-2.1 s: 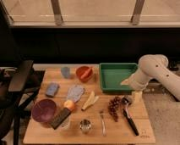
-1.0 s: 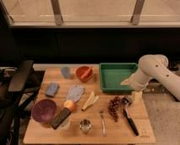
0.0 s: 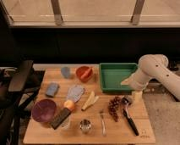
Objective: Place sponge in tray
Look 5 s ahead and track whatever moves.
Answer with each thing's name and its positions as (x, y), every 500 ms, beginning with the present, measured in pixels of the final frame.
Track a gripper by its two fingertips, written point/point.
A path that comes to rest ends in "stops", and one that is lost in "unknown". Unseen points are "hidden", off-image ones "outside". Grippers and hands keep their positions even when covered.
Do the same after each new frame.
robot's right gripper: (132, 103)/(121, 86) (125, 97)/(111, 81) (106, 93)/(90, 81) (105, 93)/(90, 81) (100, 93)/(84, 81) (84, 92)/(69, 81) (74, 89)/(57, 80) (65, 90)/(48, 82) (66, 90)/(49, 82) (60, 93)/(43, 87) (58, 94)/(41, 88)

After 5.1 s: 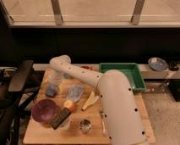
blue sponge: (52, 90) (52, 90) (51, 90) (53, 89) (57, 87) (63, 84) (76, 82) (86, 81) (88, 80) (94, 76) (108, 74)
robot's right gripper: (58, 95)/(42, 88) (57, 96)/(42, 89) (53, 96)/(46, 93) (50, 95)/(49, 95) (54, 91)/(53, 91) (64, 87)/(63, 86) (76, 86)/(75, 85) (88, 84)/(87, 83) (88, 84)/(87, 83) (94, 80)/(93, 79) (111, 79)/(108, 73)

